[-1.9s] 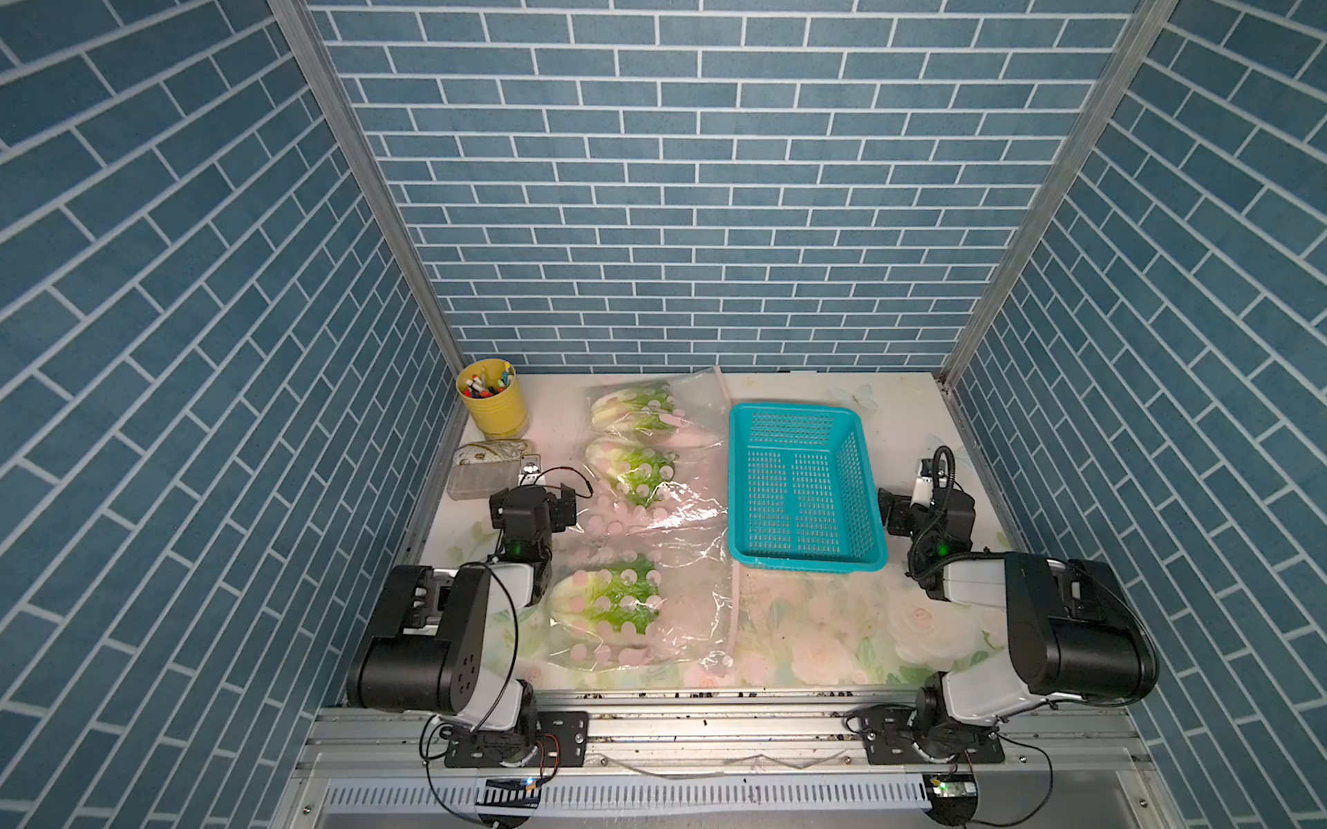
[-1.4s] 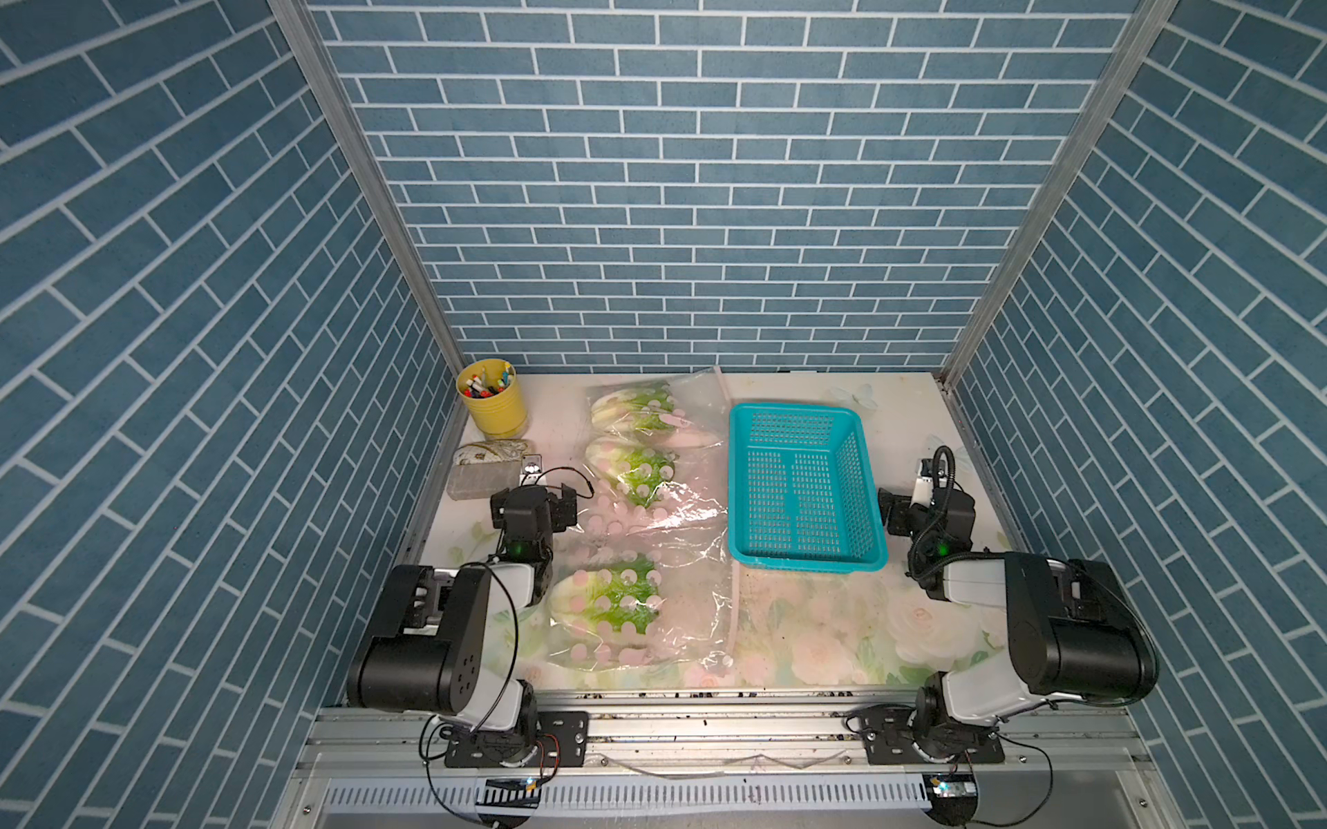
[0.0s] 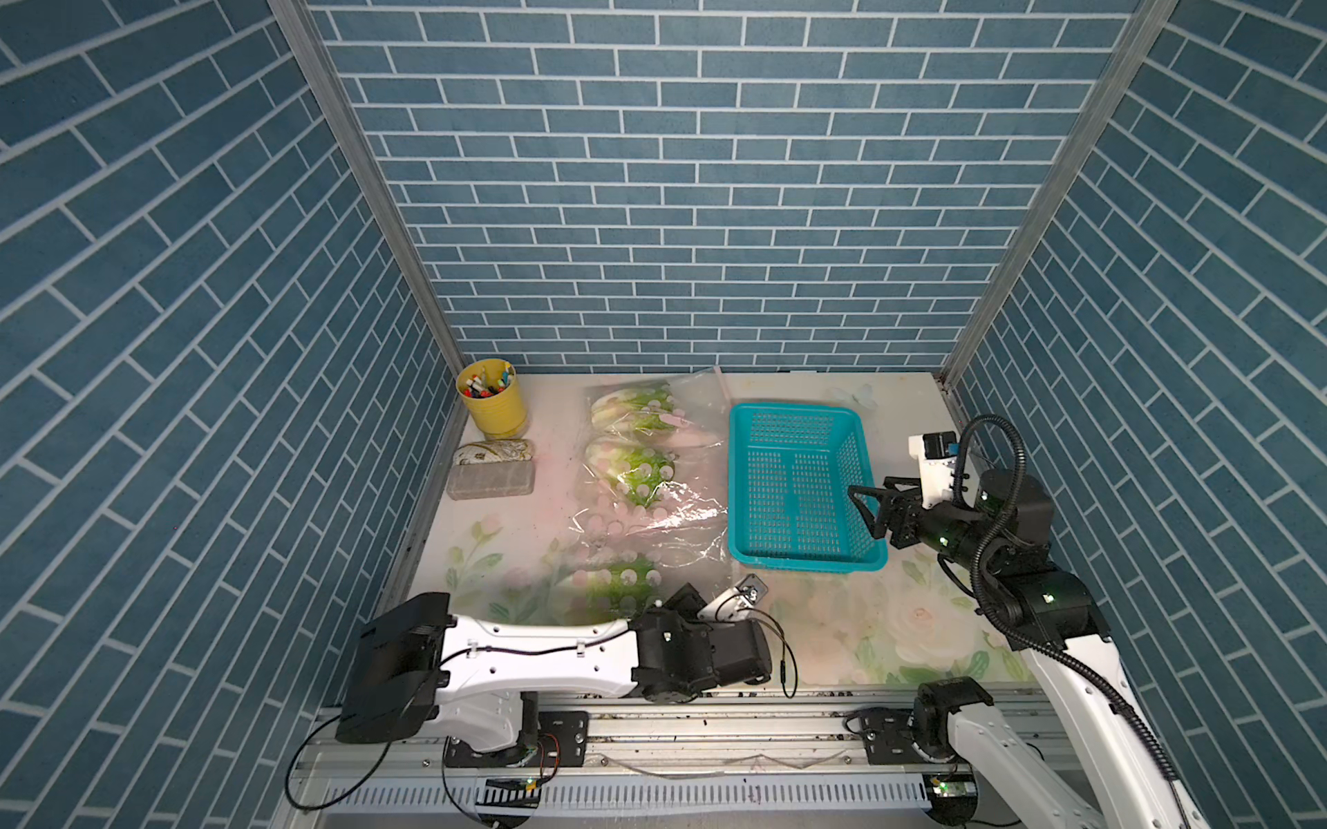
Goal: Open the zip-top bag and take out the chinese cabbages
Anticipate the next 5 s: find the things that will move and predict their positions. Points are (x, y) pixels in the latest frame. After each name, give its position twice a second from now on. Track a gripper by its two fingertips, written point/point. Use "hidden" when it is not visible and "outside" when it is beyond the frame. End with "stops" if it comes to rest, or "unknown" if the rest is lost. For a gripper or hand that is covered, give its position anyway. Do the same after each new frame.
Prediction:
clear zip-top bag: (641, 603) (641, 603) (641, 603) (632, 601) (617, 594) (602, 587) (593, 582) stops
chinese cabbage: (608, 595) (608, 595) (608, 595) (601, 595) (591, 592) (581, 590) stops
robot's left gripper: (690, 592)/(725, 631) (715, 611)/(757, 652) (713, 634)/(748, 663) (705, 649)/(709, 652) (659, 613)/(664, 615) (628, 615)/(633, 617) stops
robot's right gripper: (850, 488)/(883, 481) (855, 491)/(889, 484) (857, 491)/(893, 483) (853, 491)/(888, 484) (786, 499)/(813, 476) (699, 533)/(693, 485) (680, 588)/(663, 547) (670, 576)/(654, 534) (655, 571)/(645, 549) (652, 573)/(644, 553) (651, 572)/(647, 564)

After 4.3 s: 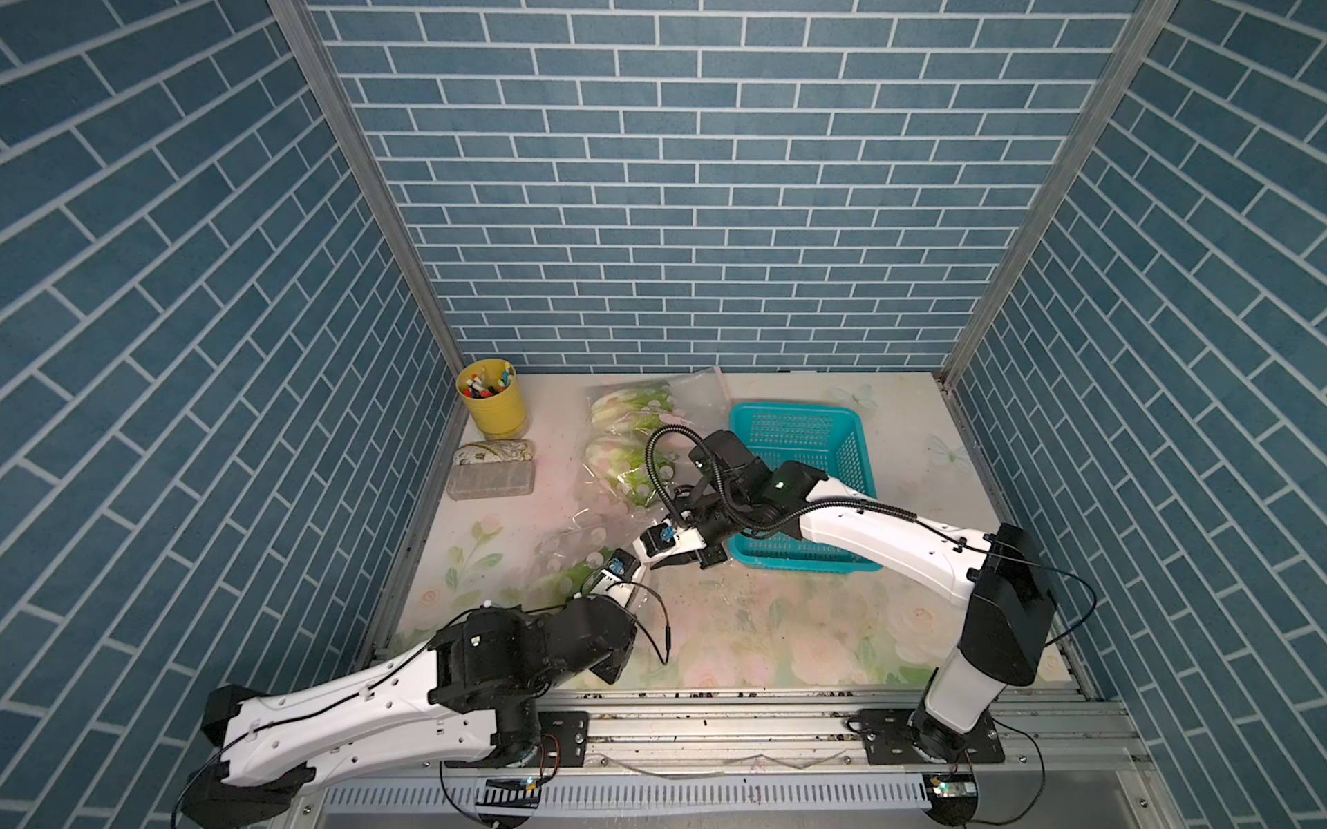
clear zip-top bag: (593, 582) (589, 582) (587, 584) (595, 573) (612, 560) (624, 557) (622, 551) stops
chinese cabbage: (574, 589) (572, 591) (584, 594) (591, 582) (604, 570) (618, 568) (614, 564) stops
robot's left gripper: (629, 618)/(634, 621) (625, 618)/(630, 622) (617, 610)/(630, 619) (559, 571)/(614, 598) (597, 566)/(638, 594) (620, 579)/(645, 594) (629, 571)/(642, 578) (622, 566)/(647, 577) (635, 566)/(652, 573) (636, 566)/(644, 568) (636, 566)/(637, 566)
robot's right gripper: (652, 569)/(645, 555) (653, 577)/(643, 556) (651, 571)/(651, 570) (657, 545)/(657, 544) (662, 506)/(662, 505) stops

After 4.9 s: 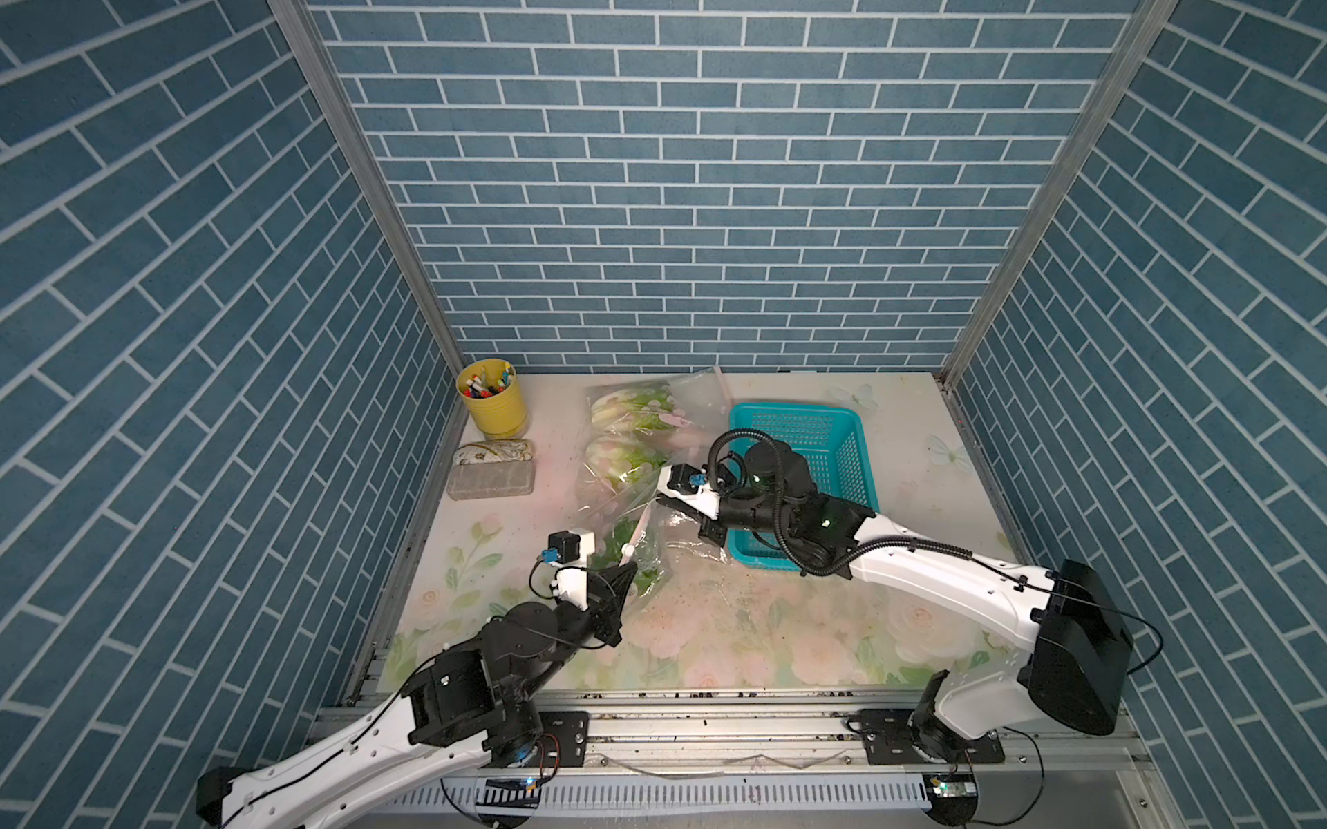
chinese cabbage: (610, 562) (601, 560) (587, 558) (583, 568) stops
robot's left gripper: (636, 566)/(637, 566) (628, 559)/(629, 560) (619, 556)/(619, 557) (626, 569)/(627, 570) (631, 570)/(631, 571) (631, 569)/(632, 570) (627, 565)/(627, 566) (620, 564)/(621, 565) (616, 563)/(617, 564) (603, 564)/(604, 565) (598, 566)/(599, 567)
robot's right gripper: (659, 499)/(659, 498) (663, 523)/(667, 491) (672, 536)/(664, 494) (650, 550)/(636, 519) (641, 561)/(631, 545) (638, 563)/(632, 552) (635, 560)/(633, 555) (635, 555)/(632, 550) (649, 538)/(646, 533) (675, 517)/(673, 512) (697, 504)/(696, 500)

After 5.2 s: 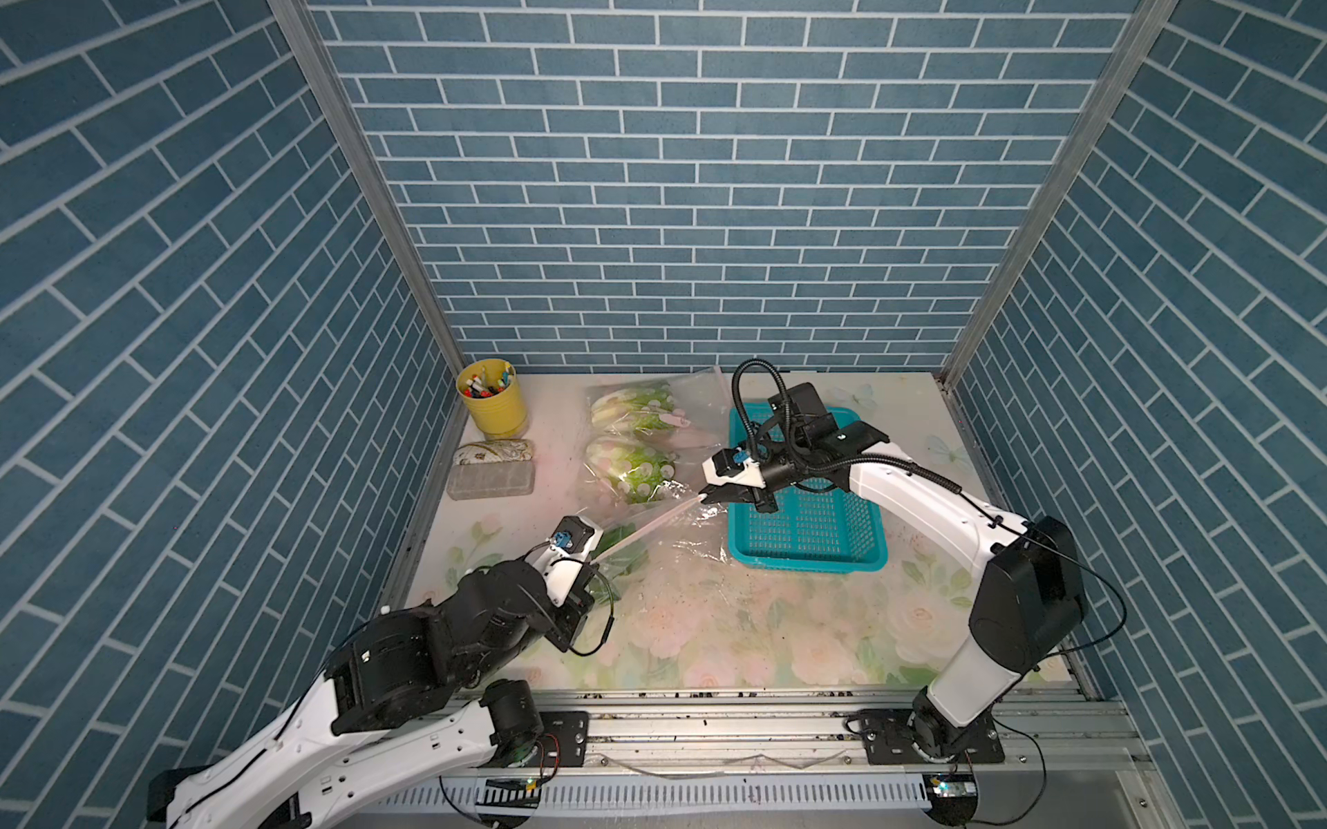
clear zip-top bag: (608, 558) (611, 556) (620, 562) (629, 576) (639, 587) (650, 603) stops
chinese cabbage: (583, 572) (584, 570) (590, 574) (603, 579) (616, 583) (623, 593) stops
robot's left gripper: (597, 568)/(598, 568) (596, 570)/(597, 570) (613, 571)/(614, 572) (633, 579)/(644, 589) (610, 562)/(647, 591) (617, 562)/(654, 590) (636, 563)/(673, 590) stops
robot's right gripper: (704, 500)/(703, 496) (716, 494)/(715, 490) (723, 490)/(725, 465) (734, 507)/(737, 501) (749, 539)/(756, 531) (748, 558)/(754, 551) (759, 586)/(765, 582) (742, 611)/(743, 611) stops

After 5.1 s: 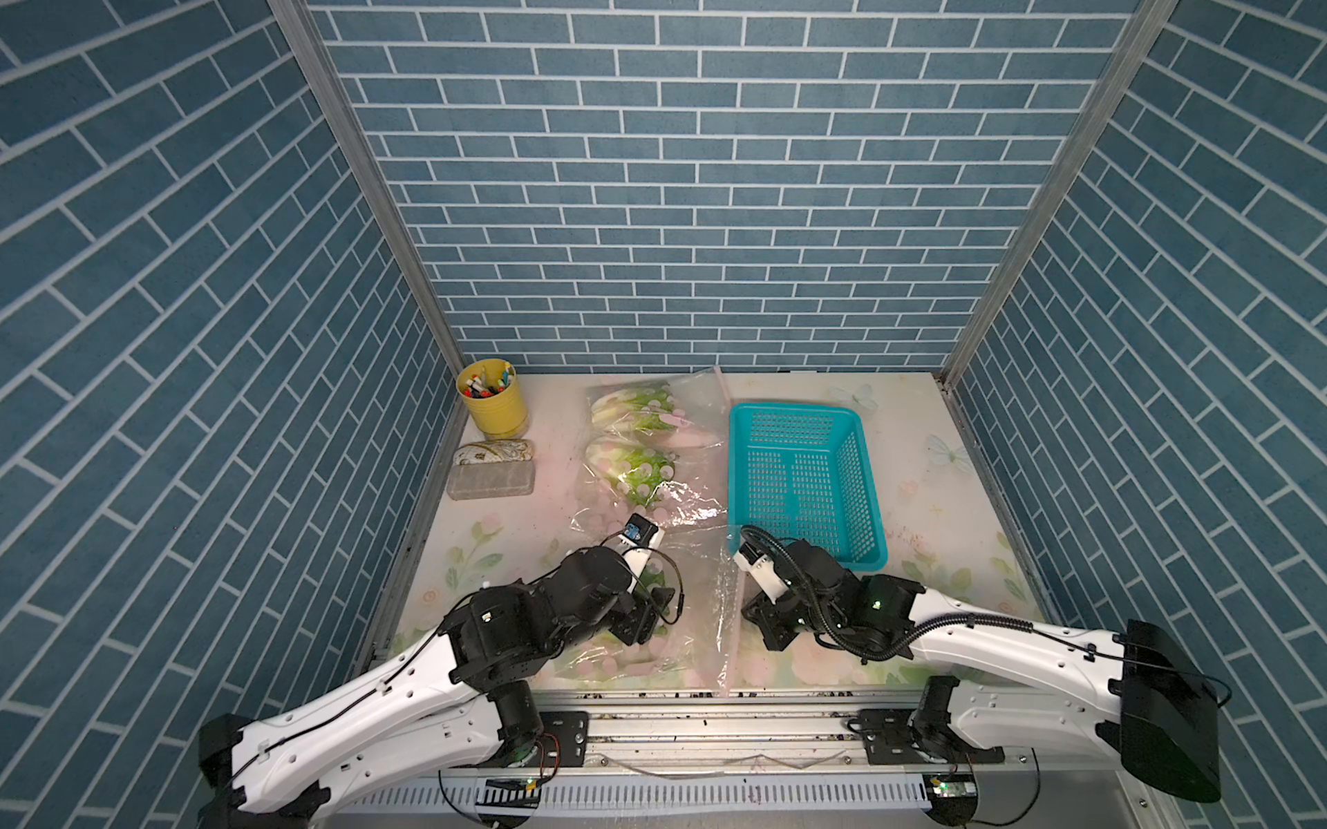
clear zip-top bag: (651, 605) (651, 605) (651, 605) (651, 605) (649, 605) (649, 605) (647, 605) (636, 607) (626, 607) (618, 608) (618, 598)
robot's left gripper: (636, 568)/(672, 594) (635, 569)/(671, 595) (635, 569)/(670, 595) (635, 569)/(671, 595) (625, 570)/(662, 593) (609, 575)/(653, 595) (583, 579)/(628, 588) (565, 598)/(594, 593) (577, 597)/(590, 593) stops
robot's right gripper: (744, 615)/(744, 615) (749, 614)/(750, 614) (744, 615)/(745, 615) (741, 616)/(742, 615) (738, 610)/(738, 610) (732, 602)/(733, 601) (723, 602)/(727, 598) (687, 607)/(706, 592) (644, 605)/(664, 587) (632, 608)/(653, 593) (616, 603)/(627, 597)

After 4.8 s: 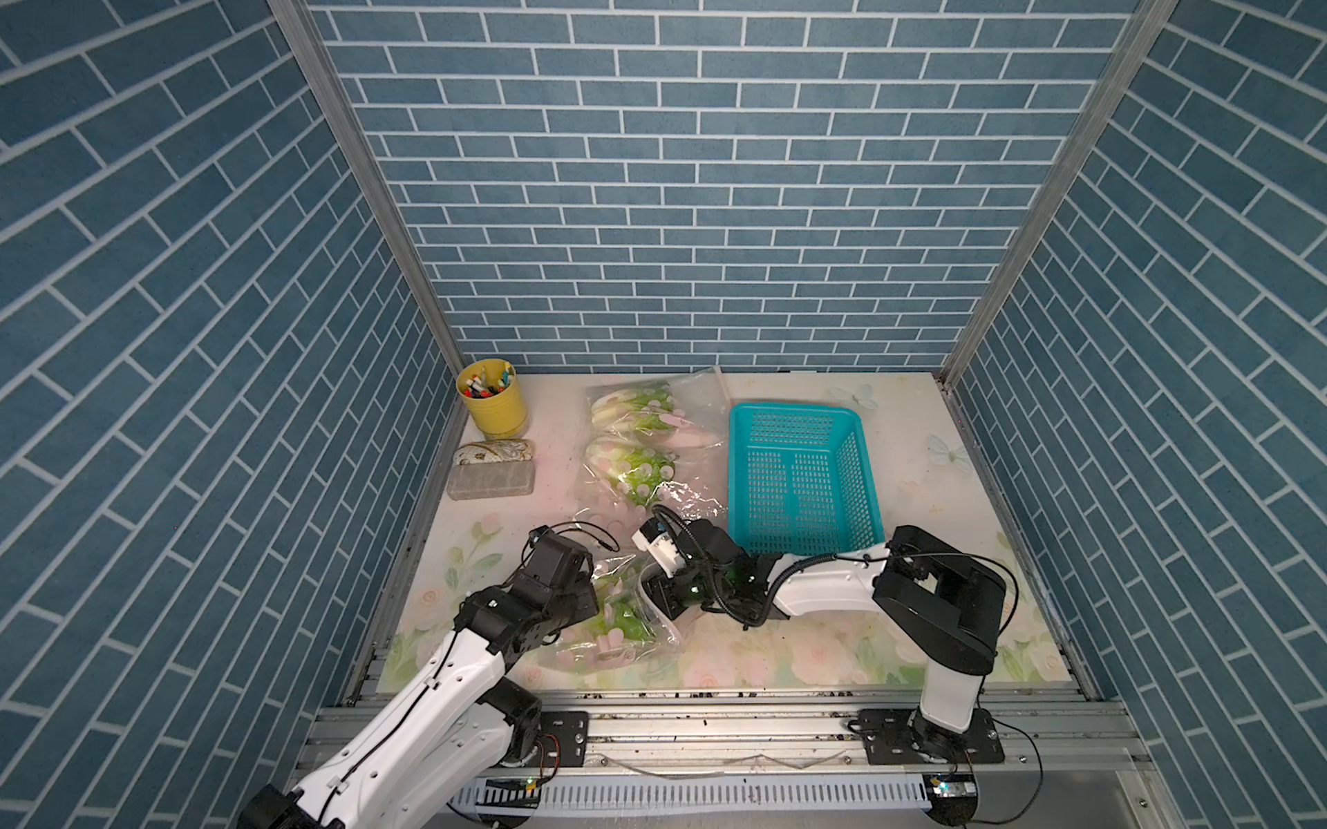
clear zip-top bag: (612, 609) (628, 581) (645, 553) (661, 524) (642, 531) (622, 538) (605, 544) (615, 544) (599, 562) (603, 580) (587, 591)
chinese cabbage: (605, 611) (622, 580) (639, 548) (655, 516) (653, 529) (651, 542) (650, 560) (654, 556) (645, 572) (653, 580) (703, 560)
robot's left gripper: (580, 598)/(584, 597) (542, 607)/(595, 585) (549, 601)/(601, 581) (589, 570)/(627, 547) (603, 550)/(605, 547) (555, 553)/(556, 553) (497, 595)/(498, 594) (476, 596)/(525, 561) (522, 540)/(577, 519) (570, 568)/(571, 568) (530, 586)/(531, 585)
robot's right gripper: (619, 609)/(638, 595) (618, 591)/(619, 590) (651, 541)/(652, 540) (669, 521)/(670, 521) (667, 524)/(668, 524) (671, 541)/(672, 540) (672, 553)/(673, 553) (668, 551)/(669, 551) (654, 567)/(655, 567) (662, 579)/(663, 578) (700, 562)/(701, 561)

